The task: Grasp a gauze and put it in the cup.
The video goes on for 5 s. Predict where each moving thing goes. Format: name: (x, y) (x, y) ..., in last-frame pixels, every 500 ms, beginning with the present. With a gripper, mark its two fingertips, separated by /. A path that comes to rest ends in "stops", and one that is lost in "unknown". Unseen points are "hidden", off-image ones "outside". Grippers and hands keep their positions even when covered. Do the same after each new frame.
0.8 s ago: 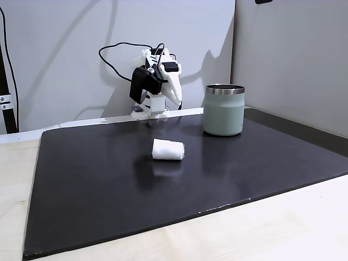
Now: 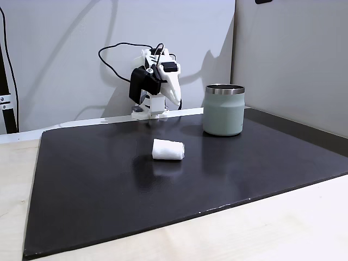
white gauze roll: (168, 150) (168, 150) (168, 150) (168, 150) (168, 150) (168, 150) (168, 149) (169, 133) (175, 111) (199, 78) (219, 53)
white robot gripper: (179, 104)/(177, 105) (172, 97)/(170, 98) (165, 90)/(163, 90) (164, 107)/(163, 104) (165, 130)/(164, 124) (166, 153)/(165, 143) (166, 159)/(165, 152) (167, 144)/(166, 137) (174, 120)/(172, 116) (201, 86)/(196, 84) (223, 61)/(215, 61)

